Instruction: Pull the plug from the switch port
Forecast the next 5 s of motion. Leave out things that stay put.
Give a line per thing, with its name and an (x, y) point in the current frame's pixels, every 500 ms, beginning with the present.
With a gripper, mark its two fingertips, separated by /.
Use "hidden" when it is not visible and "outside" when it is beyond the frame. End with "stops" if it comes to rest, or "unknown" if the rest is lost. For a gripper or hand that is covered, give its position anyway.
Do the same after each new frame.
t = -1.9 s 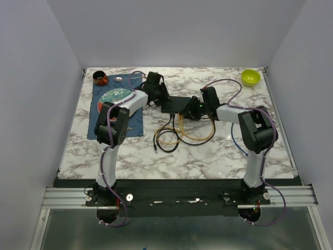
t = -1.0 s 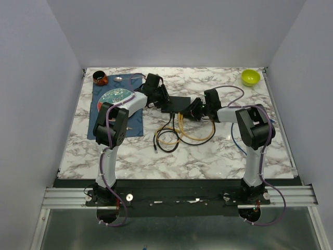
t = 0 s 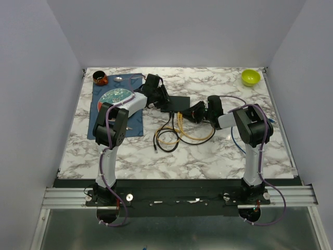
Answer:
robot's left gripper: (167, 106)/(172, 103) (167, 105)/(172, 103) (167, 106)/(172, 103) (168, 107)/(173, 104) (169, 108)/(174, 105) (170, 109)/(175, 106) (170, 110)/(175, 108) (174, 110)/(179, 107) (176, 111)/(180, 109) (176, 112)/(180, 109) (173, 113)/(178, 109)
robot's right gripper: (181, 112)/(182, 115) (182, 112)/(182, 114) (182, 112)/(182, 115) (182, 112)/(182, 115) (181, 112)/(182, 114) (182, 112)/(183, 113) (183, 113)/(183, 113) (183, 114)/(183, 114) (186, 118)/(186, 118) (184, 115)/(189, 117) (182, 122)/(187, 123)

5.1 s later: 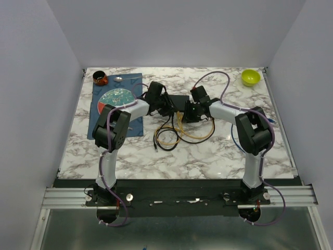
yellow ethernet cable: (171, 132) (171, 132) (171, 132) (171, 132) (171, 133) (177, 135) (202, 116) (226, 103) (233, 120) stops
robot's left gripper: (173, 113)/(177, 110) (170, 114)/(175, 110) (169, 114)/(174, 111) (167, 117)/(172, 113) (166, 117)/(171, 113) (166, 114)/(170, 111) (163, 113)/(168, 110) (164, 113)/(168, 109) (164, 113)/(169, 108) (164, 109)/(169, 105) (159, 105)/(165, 101)
robot's right gripper: (183, 121)/(187, 122) (184, 121)/(189, 121) (183, 119)/(188, 119) (180, 115)/(185, 115) (180, 120)/(185, 120) (192, 121)/(192, 121) (215, 94)/(215, 94) (256, 86)/(256, 86) (263, 97)/(271, 108) (199, 100)/(204, 103) (180, 109)/(184, 112)

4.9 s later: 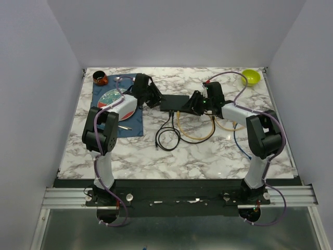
robot's left gripper: (161, 103)/(166, 99) (159, 106)/(164, 102) (161, 101)/(166, 97) (157, 105)/(162, 101) (159, 111)/(162, 107) (157, 112)/(161, 109) (164, 103)/(168, 99) (168, 106)/(172, 103) (169, 106)/(172, 103) (169, 106)/(172, 103) (172, 112)/(175, 109)
robot's right gripper: (182, 109)/(186, 112) (177, 111)/(181, 114) (177, 111)/(181, 115) (177, 113)/(182, 117) (176, 110)/(180, 114) (177, 111)/(181, 115) (179, 113)/(182, 116) (180, 111)/(182, 114) stops

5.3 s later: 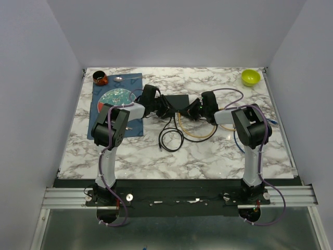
yellow ethernet cable: (199, 124) (200, 124) (207, 119) (223, 114) (225, 119) stops
robot's left gripper: (174, 114)/(177, 111) (174, 112)/(177, 108) (171, 110)/(174, 106) (168, 107)/(171, 103) (162, 108)/(165, 103) (156, 106)/(160, 101) (160, 102)/(164, 98) (168, 104)/(170, 101) stops
robot's right gripper: (180, 112)/(181, 113) (181, 117)/(181, 118) (193, 95)/(193, 95) (242, 89)/(243, 90) (247, 97)/(254, 105) (187, 101)/(192, 104) (176, 107)/(180, 109) (177, 111)/(180, 113) (176, 113)/(179, 115) (174, 112)/(179, 115) (172, 111)/(176, 114)

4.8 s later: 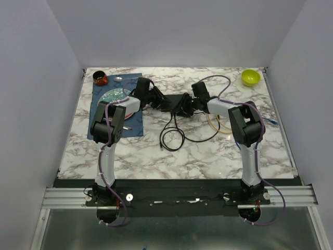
short black ethernet cable: (197, 130) (196, 130) (196, 130) (196, 130) (196, 130) (196, 130) (196, 131) (197, 132) (202, 124) (229, 115) (238, 134)
robot's left gripper: (168, 105)/(171, 102) (168, 105)/(171, 102) (168, 105)/(171, 102) (168, 106)/(171, 103) (168, 106)/(171, 103) (167, 109)/(170, 105) (170, 111)/(173, 108) (171, 109)/(174, 106) (165, 107)/(167, 103) (158, 106)/(160, 102) (158, 107)/(160, 103)
robot's right gripper: (172, 112)/(177, 115) (172, 111)/(175, 114) (173, 111)/(175, 114) (175, 111)/(176, 113) (175, 111)/(176, 112) (176, 111)/(176, 112) (176, 112)/(177, 112) (177, 116)/(177, 117) (188, 100)/(188, 100) (240, 84)/(240, 85) (249, 106)/(256, 115)

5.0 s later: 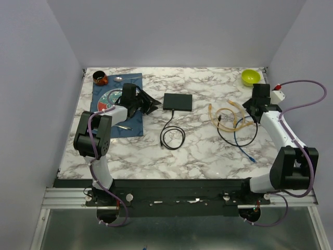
robot's left gripper: (158, 107)/(160, 103) (158, 105)/(160, 101) (160, 106)/(163, 102) (169, 112)/(177, 107) (165, 114)/(175, 107) (167, 114)/(174, 108) (171, 113)/(175, 108) (173, 111)/(175, 108) (173, 111)/(174, 108) (172, 111)/(173, 109) (170, 111)/(171, 108)
robot's right gripper: (249, 106)/(256, 115) (196, 91)/(201, 95) (177, 101)/(181, 104) (181, 83)/(186, 86) (182, 90)/(187, 92) (182, 94)/(187, 96) (184, 101)/(188, 104) (180, 99)/(180, 100) (179, 104)/(179, 104) stops

